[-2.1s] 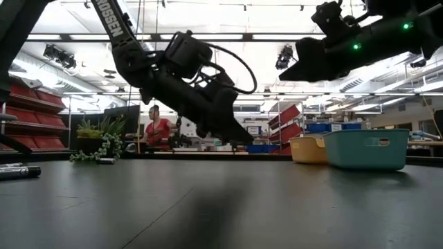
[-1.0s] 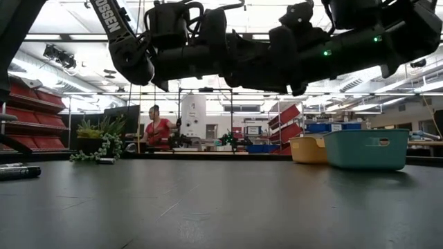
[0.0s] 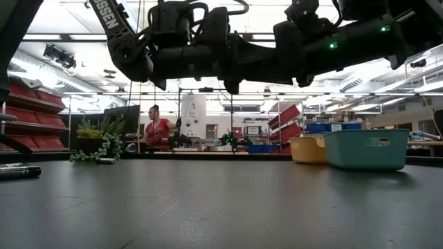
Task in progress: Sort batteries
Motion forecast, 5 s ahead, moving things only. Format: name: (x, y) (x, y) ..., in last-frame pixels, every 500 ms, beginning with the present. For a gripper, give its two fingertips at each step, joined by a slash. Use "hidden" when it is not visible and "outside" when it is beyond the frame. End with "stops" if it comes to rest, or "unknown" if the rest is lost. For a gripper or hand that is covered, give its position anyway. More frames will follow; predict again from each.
black and silver battery: hidden hidden hidden (237, 163) (232, 162) (223, 162) (215, 162) (231, 145) (246, 80) (248, 53) (248, 44)
left gripper: (279, 56)/(280, 50) (280, 58)/(280, 52) (277, 64)/(280, 55) (258, 90)/(263, 82) (239, 117)/(244, 113) (226, 139)/(229, 134) (212, 160)/(214, 156) (223, 147)/(226, 143) (241, 86)/(240, 79) (248, 58)/(245, 50) (250, 48)/(247, 40)
right gripper: (245, 80)/(239, 73) (246, 81)/(241, 75) (249, 88)/(246, 82) (265, 118)/(262, 111) (273, 130)/(269, 124) (271, 122)/(266, 116) (268, 115)/(264, 109) (260, 86)/(255, 80) (251, 51)/(246, 43) (246, 40)/(242, 32) (244, 37)/(241, 30)

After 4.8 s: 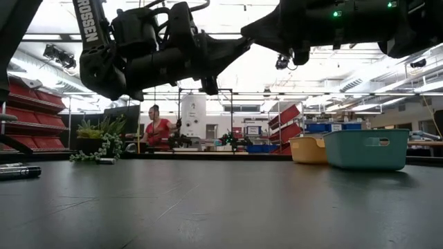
black and silver battery: (248, 44) (254, 57) (274, 88) (296, 115) hidden hidden hidden hidden hidden hidden hidden
left gripper: (250, 48)/(247, 39) (250, 65)/(249, 54) (248, 96)/(250, 83) (245, 117)/(249, 105) (219, 113)/(222, 103) (155, 103)/(158, 98) (124, 130)/(133, 126) (93, 156)/(108, 154) (91, 161)/(108, 158) (91, 164)/(107, 161) (104, 160)/(111, 158)
right gripper: (244, 37)/(241, 30) (249, 49)/(246, 44) (270, 81)/(266, 78) (304, 125)/(300, 122) (309, 127)/(305, 124) (279, 83)/(276, 80) (268, 71)/(265, 67) (258, 59)/(255, 55) (257, 62)/(254, 57) (256, 65)/(254, 60) (258, 68)/(256, 63)

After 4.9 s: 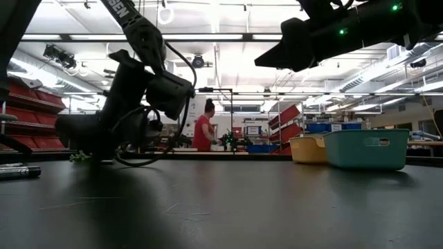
black and silver battery: (105, 162) (141, 143) (210, 86) (231, 60) (241, 49) (243, 48) (267, 72) (298, 111) (305, 135) hidden hidden
left gripper: (96, 165)/(102, 162) (138, 143)/(143, 141) (207, 100)/(210, 95) (231, 77)/(233, 71) (241, 65)/(244, 60) (243, 63)/(247, 57) (219, 91)/(222, 85) (210, 117)/(214, 112) (197, 134)/(201, 127) (159, 136)/(168, 130) (87, 125)/(104, 125)
right gripper: (257, 66)/(254, 61) (264, 75)/(262, 71) (247, 69)/(244, 64) (240, 45)/(236, 37) (235, 39)/(232, 32) (234, 42)/(232, 36) (258, 71)/(255, 66) (294, 108)/(291, 104) (310, 137)/(306, 134) (313, 132)/(307, 128) (293, 101)/(288, 96)

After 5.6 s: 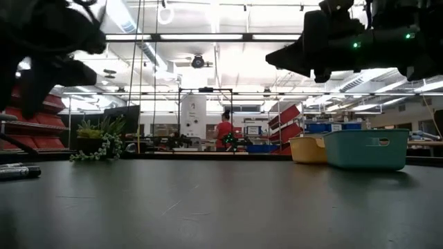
black and silver battery: (9, 167) (9, 167) (9, 167) (54, 150) (169, 107) (230, 76) (241, 53) (250, 53) (286, 98) (307, 128) hidden
left gripper: (0, 112)/(28, 119) (0, 146)/(27, 147) (1, 168)/(19, 167) (50, 153)/(58, 151) (167, 114)/(172, 110) (231, 85)/(234, 80) (242, 61)/(244, 56) (243, 57)/(245, 52) (232, 83)/(235, 78) (225, 97)/(228, 93) (185, 114)/(189, 111)
right gripper: (269, 64)/(265, 57) (269, 64)/(265, 57) (269, 64)/(265, 57) (266, 63)/(262, 56) (258, 59)/(253, 51) (245, 45)/(239, 34) (236, 40)/(232, 33) (243, 49)/(241, 43) (283, 94)/(280, 91) (313, 134)/(309, 130) (314, 125)/(310, 122)

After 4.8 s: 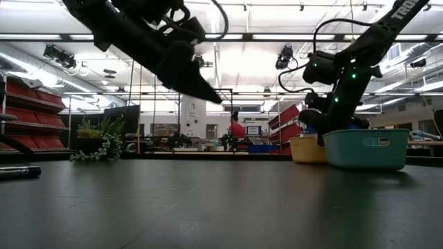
black and silver battery: (19, 173) (19, 173) (19, 173) (19, 173) (19, 173) (24, 174) (43, 170) (109, 140) (200, 85) (291, 30) (294, 19)
left gripper: (219, 104)/(222, 100) (135, 129)/(140, 126) (109, 112)/(113, 110) (51, 125)/(60, 124) (26, 161)/(35, 157) (13, 183)/(24, 178) (25, 178)/(34, 174) (99, 148)/(106, 143) (195, 90)/(200, 85) (291, 33)/(295, 27) (294, 22)/(297, 15)
right gripper: (323, 147)/(318, 143) (300, 91)/(296, 89) (279, 68)/(276, 65) (284, 59)/(281, 54) (281, 53)/(279, 48) (282, 54)/(279, 49) (280, 56)/(278, 50) (279, 54)/(276, 48) (284, 32)/(281, 25) (289, 10)/(286, 3) (290, 8)/(286, 2)

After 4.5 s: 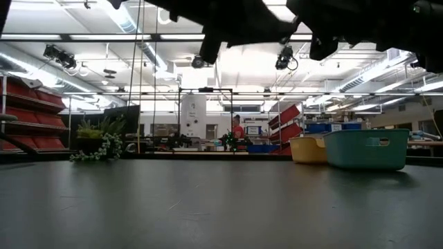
black and silver battery: (291, 30) (294, 19) (294, 24) (290, 78) (311, 109) hidden hidden hidden hidden hidden hidden
left gripper: (291, 33)/(295, 27) (294, 22)/(297, 15) (284, 31)/(294, 17) (252, 89)/(266, 83) (229, 124)/(234, 120) (225, 120)/(229, 115) (192, 117)/(196, 111) (153, 97)/(157, 92) (144, 88)/(146, 84) (144, 85)/(146, 80) (143, 95)/(145, 91)
right gripper: (289, 10)/(286, 3) (290, 8)/(286, 2) (288, 20)/(284, 14) (284, 75)/(281, 69) (309, 112)/(306, 108) (317, 135)/(312, 131) (308, 100)/(304, 95) (325, 50)/(326, 42) (343, 24)/(349, 15) stops

